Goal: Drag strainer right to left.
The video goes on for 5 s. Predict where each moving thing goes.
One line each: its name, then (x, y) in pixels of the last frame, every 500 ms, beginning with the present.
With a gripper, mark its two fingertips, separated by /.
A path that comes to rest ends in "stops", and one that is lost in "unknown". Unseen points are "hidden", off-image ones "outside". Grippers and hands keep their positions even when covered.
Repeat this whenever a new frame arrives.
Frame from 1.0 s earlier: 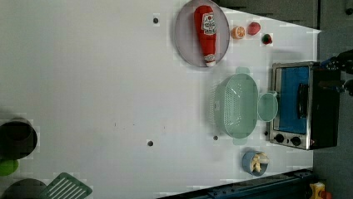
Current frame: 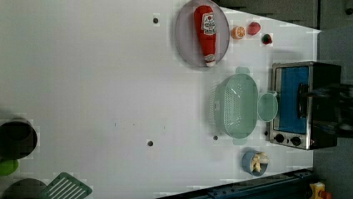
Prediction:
green oval strainer: (237, 106) (237, 106) (237, 106) (236, 106) (227, 106) (209, 107) (188, 104) (176, 106) (163, 108) (141, 113) (127, 117)
black robot gripper: (303, 95)/(311, 124) (239, 111)/(246, 133) (225, 99)/(229, 123) (224, 98)/(224, 122) (216, 98)/(217, 121) (190, 101)/(192, 125) (171, 95)/(173, 122) (157, 95)/(158, 122) (141, 96)/(142, 124) (116, 100)/(119, 130) (107, 106)/(113, 137)

